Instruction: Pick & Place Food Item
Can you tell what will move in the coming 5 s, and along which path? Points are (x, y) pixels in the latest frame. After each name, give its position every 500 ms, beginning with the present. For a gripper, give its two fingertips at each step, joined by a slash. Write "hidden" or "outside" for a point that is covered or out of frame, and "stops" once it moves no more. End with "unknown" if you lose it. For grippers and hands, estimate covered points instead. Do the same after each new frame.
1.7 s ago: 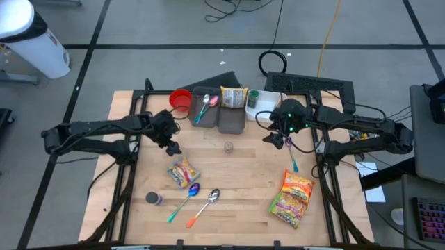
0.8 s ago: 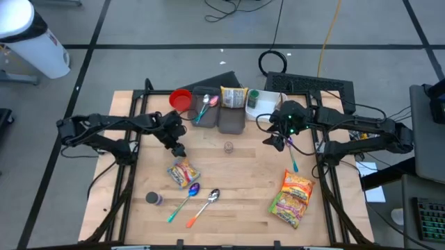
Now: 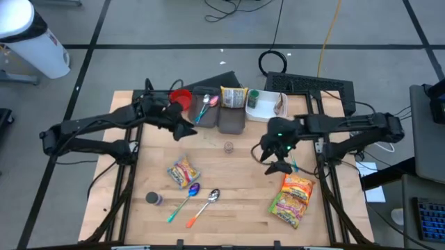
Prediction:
green ramen packet: (288, 208) (288, 208) (288, 208) (288, 208) (288, 209) (288, 209) (287, 208) (281, 204) (270, 197) (263, 185) (260, 180)
robot's left gripper: (195, 127)/(198, 133) (208, 123)/(208, 128) (221, 145)/(222, 151) (224, 150)/(225, 156) (224, 150)/(225, 157) (224, 153)/(225, 160) (224, 153)/(225, 160) (224, 154)/(225, 161) (222, 160)/(224, 167) stops
robot's right gripper: (265, 174)/(261, 162) (283, 187)/(274, 179) (284, 200)/(275, 192) (286, 201)/(277, 194) (286, 199)/(281, 194) (283, 197)/(281, 196) (283, 193)/(283, 193) (276, 191)/(276, 191) (271, 184)/(271, 184) (269, 178)/(269, 178) (267, 176)/(267, 176)

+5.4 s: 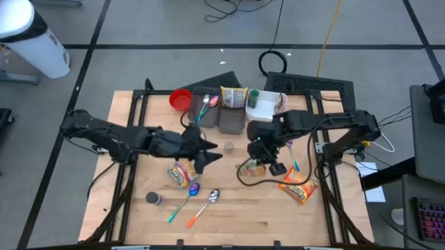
green ramen packet: (251, 168) (242, 166) (242, 165) (243, 163) (243, 162) (242, 162) (243, 160) (233, 144) (231, 125) (232, 106) (232, 98)
robot's left gripper: (219, 146)/(224, 156) (220, 134)/(225, 146) (234, 138)/(237, 152) (240, 144)/(242, 158) (240, 146)/(241, 155) (240, 152)/(240, 153) (241, 151)/(241, 151) (232, 138)/(232, 138) (222, 107)/(222, 107) (230, 95)/(230, 95) (230, 91)/(230, 91)
robot's right gripper: (258, 165)/(258, 165) (249, 160)/(249, 160) (247, 160)/(247, 160) (247, 156)/(247, 156) (246, 156)/(246, 156) (246, 156)/(246, 156) (245, 154)/(244, 153) (249, 131)/(246, 121) (254, 124)/(253, 112) (248, 128)/(248, 118) (256, 116)/(259, 109)

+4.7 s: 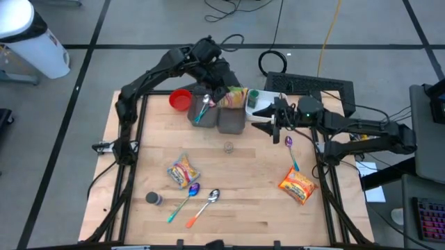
robot's left gripper: (230, 91)/(230, 91) (230, 91)/(230, 91) (232, 90)/(232, 90) (234, 90)/(234, 90) (233, 91)/(233, 91) (235, 95)/(235, 95) (235, 96)/(235, 96) (236, 98)/(236, 98) (235, 97)/(235, 97) (235, 96)/(236, 98) (233, 93)/(236, 98)
robot's right gripper: (252, 123)/(253, 114) (257, 115)/(260, 109) (258, 112)/(262, 106) (258, 111)/(262, 105) stops

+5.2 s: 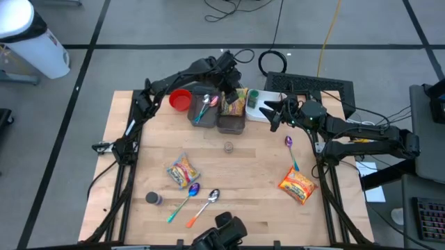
robot's left gripper: (234, 91)/(237, 95) (231, 85)/(233, 90) (220, 79)/(222, 84) (212, 102)/(215, 107) (190, 142)/(193, 146) (170, 154)/(174, 159) (163, 158)/(166, 164) (171, 173)/(173, 179) (181, 194)/(184, 200) (185, 197)/(189, 202) (197, 193)/(201, 198)
robot's right gripper: (260, 108)/(264, 103) (260, 108)/(264, 103) (259, 111)/(262, 106) (257, 121)/(259, 115) (257, 126)/(259, 121) (255, 125)/(256, 120) (232, 134)/(234, 128) (222, 148)/(224, 140) (226, 167)/(227, 158) (235, 189)/(236, 179) (236, 188)/(238, 178)

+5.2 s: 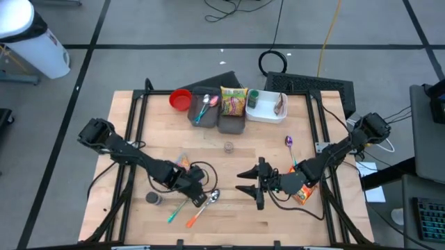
iridescent spoon with green handle: (184, 201) (184, 201) (184, 201) (184, 201) (184, 201) (184, 201) (184, 202) (189, 195) (195, 187) (202, 180) (213, 173)
robot's left gripper: (199, 189)/(203, 194) (193, 178)/(195, 184) (201, 170)/(198, 176) (202, 178)/(199, 183) (201, 182)/(198, 186) (197, 184)/(193, 188) (196, 185)/(195, 186) (195, 185)/(195, 185) (202, 177)/(202, 177) (207, 163)/(207, 163) (220, 150)/(220, 150)
robot's right gripper: (236, 187)/(238, 177) (237, 187)/(239, 177) (253, 160)/(256, 152) (261, 151)/(263, 145) (261, 151)/(263, 145) (260, 149)/(263, 144) (260, 149)/(263, 143) (260, 149)/(263, 143) (260, 149)/(263, 143) (259, 151)/(262, 145) (252, 151)/(255, 145)

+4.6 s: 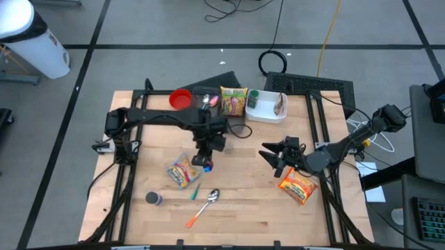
iridescent spoon with green handle: (202, 178) (214, 172) (226, 166) (231, 165) (234, 165) (236, 164) (235, 163) (236, 155) (242, 138) (246, 125) (246, 122)
robot's left gripper: (208, 162)/(208, 162) (222, 148)/(222, 148) (229, 145)/(229, 145) (233, 144)/(233, 144) (234, 143)/(234, 143) (235, 142)/(235, 142) (239, 141)/(239, 141) (241, 129)/(241, 134) (221, 102)/(223, 110) (232, 129)/(232, 136) (242, 130)/(243, 136)
robot's right gripper: (259, 151)/(262, 145) (250, 152)/(252, 146) (241, 150)/(243, 144) (239, 151)/(240, 144) (236, 147)/(238, 141) (237, 147)/(238, 144) (237, 145)/(237, 145) (239, 141)/(239, 141) (251, 118)/(251, 118) (255, 109)/(255, 109) (256, 106)/(256, 106)

